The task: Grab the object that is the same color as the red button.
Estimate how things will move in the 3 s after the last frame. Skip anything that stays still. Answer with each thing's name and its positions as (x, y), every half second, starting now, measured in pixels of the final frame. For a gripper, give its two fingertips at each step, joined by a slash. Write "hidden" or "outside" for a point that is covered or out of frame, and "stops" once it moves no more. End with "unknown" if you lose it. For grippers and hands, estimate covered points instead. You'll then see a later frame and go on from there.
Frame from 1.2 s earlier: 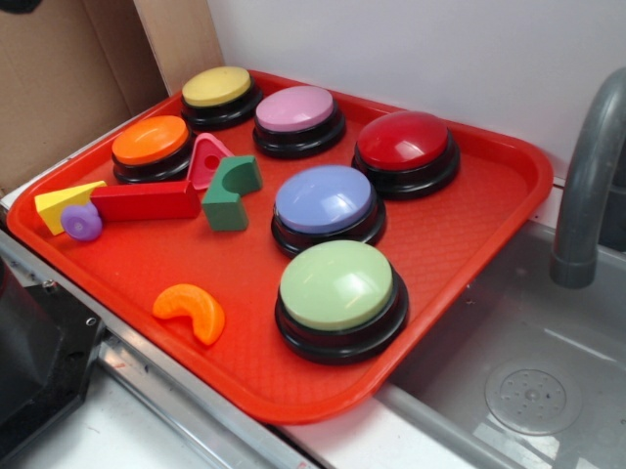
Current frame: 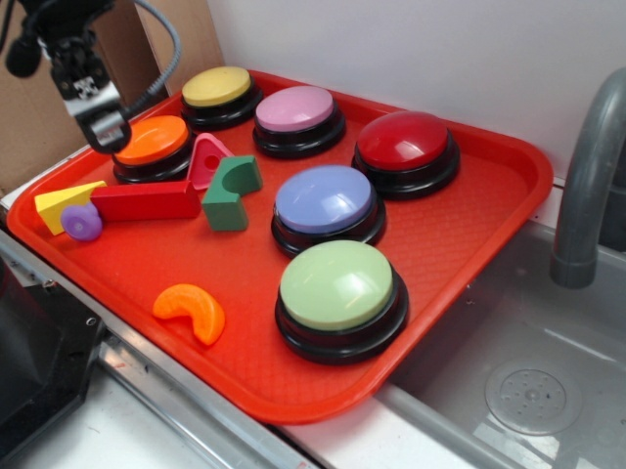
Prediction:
red rectangular block: (145, 200) (145, 200) (144, 202) (138, 208) (132, 206) (130, 177) (120, 138)
small purple toy: (81, 222) (81, 222) (81, 222) (74, 227) (69, 234) stops
robot's right gripper: (97, 93)/(123, 135) (147, 150)/(158, 193) (174, 185)/(182, 231) (181, 205)/(185, 234) (185, 196)/(190, 221) (179, 138)/(189, 159) (147, 85)/(173, 96)

